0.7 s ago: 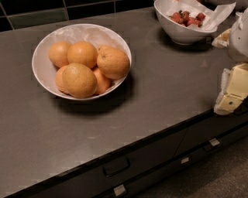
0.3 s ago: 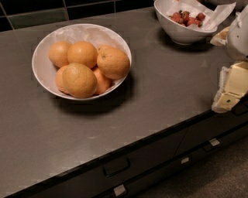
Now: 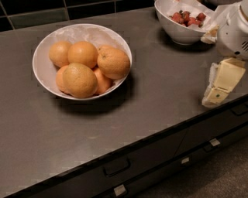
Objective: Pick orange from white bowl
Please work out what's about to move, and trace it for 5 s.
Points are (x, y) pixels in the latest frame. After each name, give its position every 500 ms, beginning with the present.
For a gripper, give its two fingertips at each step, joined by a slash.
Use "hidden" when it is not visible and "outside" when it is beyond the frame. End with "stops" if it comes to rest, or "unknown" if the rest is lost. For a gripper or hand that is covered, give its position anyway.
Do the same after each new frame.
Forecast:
robot gripper: (205, 104)/(202, 40) (182, 98)/(181, 41) (171, 95)/(170, 41) (163, 91)/(162, 39) (150, 86)/(150, 34) (139, 82)/(140, 31) (130, 81)/(131, 29) (121, 83)/(119, 29) (116, 82)/(116, 35) (114, 81)/(114, 38) (110, 83)/(111, 42)

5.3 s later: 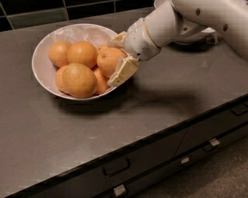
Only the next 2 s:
orange: (113, 63) (113, 63) (113, 63) (113, 61) (111, 55)
robot gripper: (109, 84)/(109, 44) (107, 80)/(108, 46) (107, 78)/(108, 47) (107, 76)/(108, 45) (107, 72)/(107, 38)

